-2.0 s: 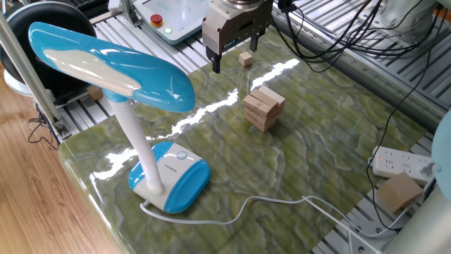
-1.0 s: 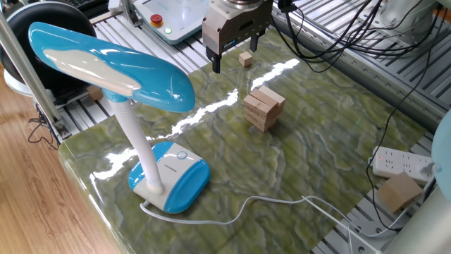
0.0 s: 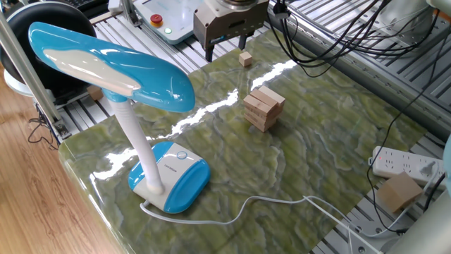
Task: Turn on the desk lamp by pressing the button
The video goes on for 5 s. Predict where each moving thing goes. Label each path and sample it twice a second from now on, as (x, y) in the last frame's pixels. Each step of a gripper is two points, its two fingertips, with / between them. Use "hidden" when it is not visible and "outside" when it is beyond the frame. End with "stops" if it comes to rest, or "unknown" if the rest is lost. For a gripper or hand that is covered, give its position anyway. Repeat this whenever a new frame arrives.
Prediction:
gripper: (224, 51)/(227, 50) (223, 50)/(226, 50) (224, 50)/(226, 50) (224, 50)/(227, 49) (224, 50)/(227, 49) (225, 50)/(228, 49) (230, 48)/(232, 47) (230, 55)/(232, 54) (232, 60)/(235, 59) (232, 59)/(234, 58) (234, 64)/(236, 63)

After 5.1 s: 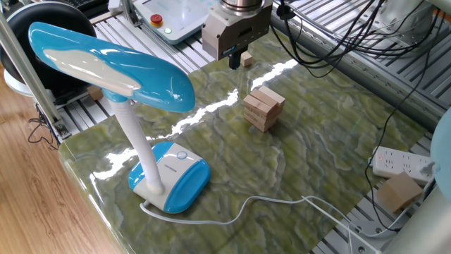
gripper: (234, 65)/(236, 64) (233, 64)/(236, 63) (230, 63)/(232, 62) (229, 61)/(231, 60) (221, 68)/(223, 67) (220, 88)/(223, 87) (227, 102)/(229, 100) (231, 110)/(233, 108) (230, 119)/(232, 117) (223, 126)/(225, 125) (216, 133)/(219, 132)

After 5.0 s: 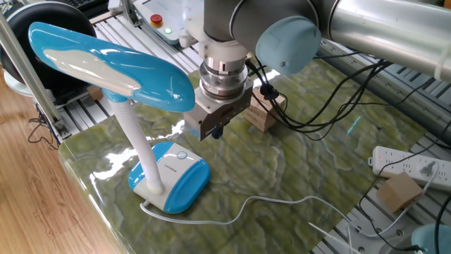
gripper: (216, 133)/(219, 132) (218, 134)/(220, 133) (220, 135)/(223, 133) (220, 135)/(222, 133) (215, 131)/(217, 130) (194, 122)/(196, 121) (184, 124)/(187, 122) (181, 132)/(183, 131) (178, 141)/(180, 139) (176, 145)/(179, 144) (178, 148)/(180, 147)

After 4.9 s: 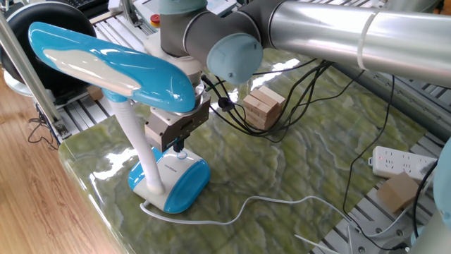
gripper: (177, 148)/(180, 146) (180, 149)/(182, 147) (181, 148)/(183, 147) (182, 148)/(184, 147) (179, 145)/(181, 143) (177, 142)/(179, 140) (177, 142)/(179, 141) (172, 142)/(174, 141) (173, 141)/(175, 140) (179, 148)/(181, 147) (187, 157)/(189, 156)

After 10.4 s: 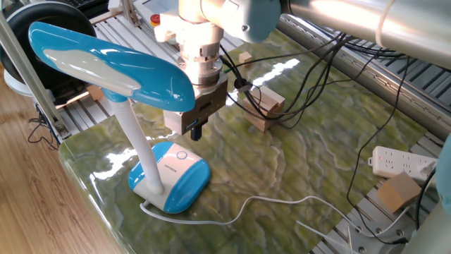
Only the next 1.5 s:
gripper: (195, 137)/(197, 136) (196, 125)/(198, 124) (203, 114)/(205, 112) (220, 114)/(222, 112)

